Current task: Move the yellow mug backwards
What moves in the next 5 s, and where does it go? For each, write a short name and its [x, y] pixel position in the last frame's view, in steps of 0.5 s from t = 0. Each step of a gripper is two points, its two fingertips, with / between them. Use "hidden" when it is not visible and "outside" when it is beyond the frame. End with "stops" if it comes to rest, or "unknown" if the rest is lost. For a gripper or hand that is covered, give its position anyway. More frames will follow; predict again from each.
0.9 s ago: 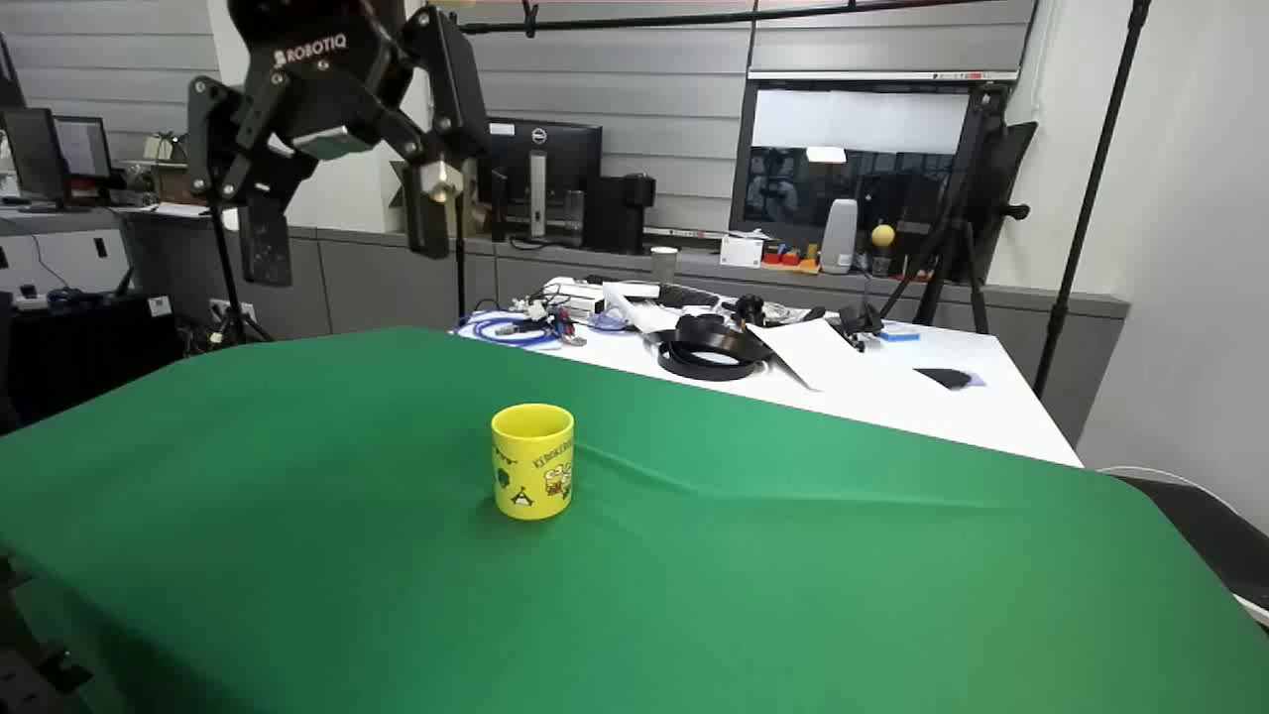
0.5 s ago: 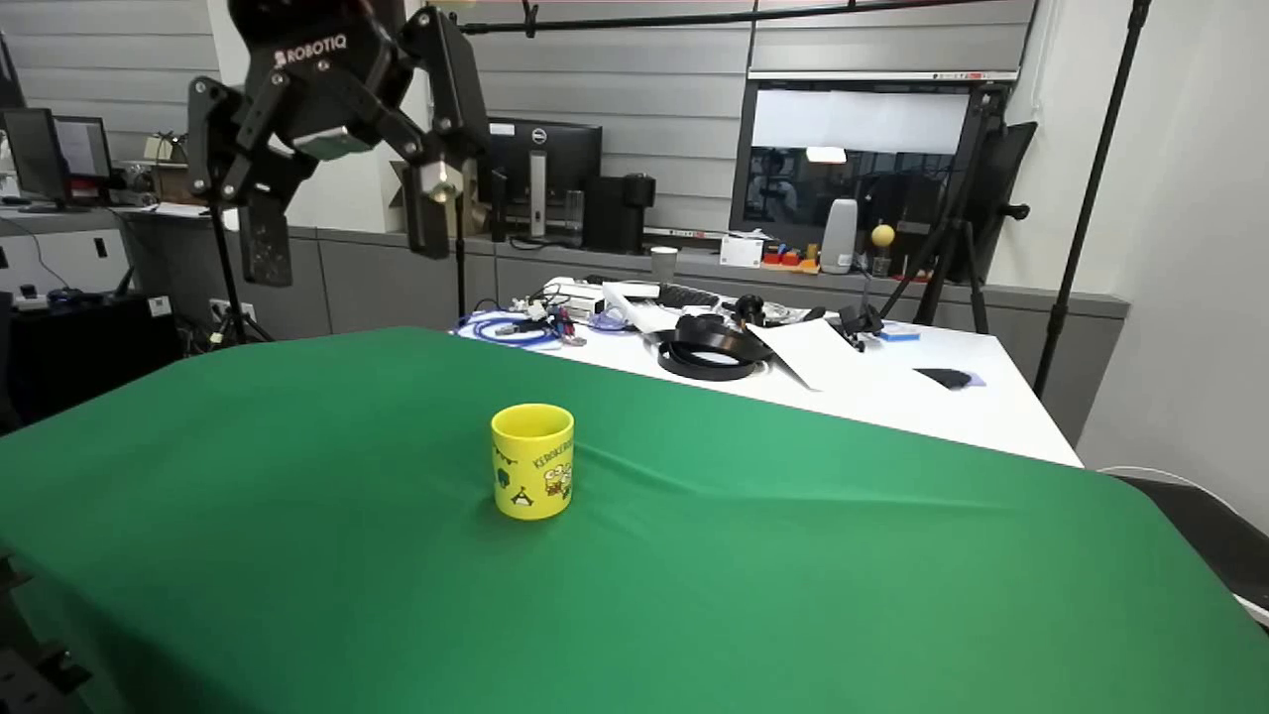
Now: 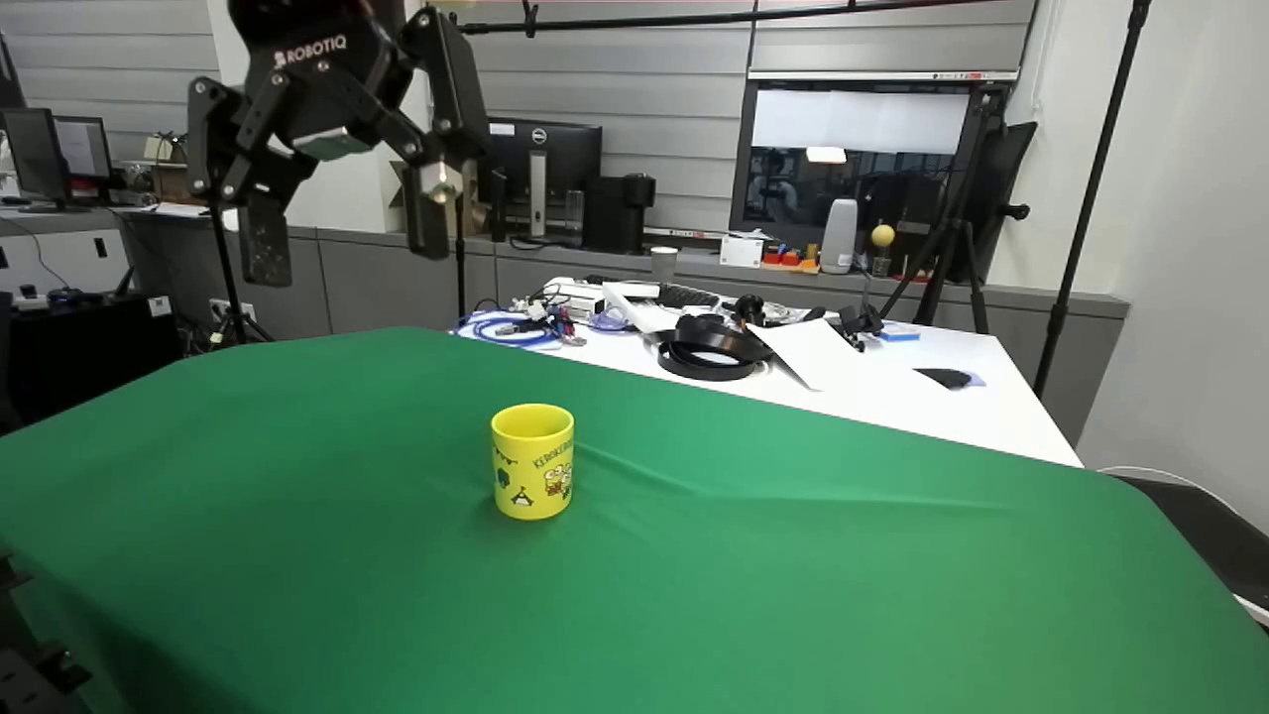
robot gripper: [270, 284]/[430, 256] [344, 325]/[480, 305] [407, 372]/[517, 363] [452, 380]/[541, 380] [518, 390]/[578, 408] [551, 400]/[588, 429] [543, 409]/[572, 440] [533, 415]/[559, 445] [531, 422]/[550, 450] [528, 428]/[541, 455] [525, 434]/[535, 460]

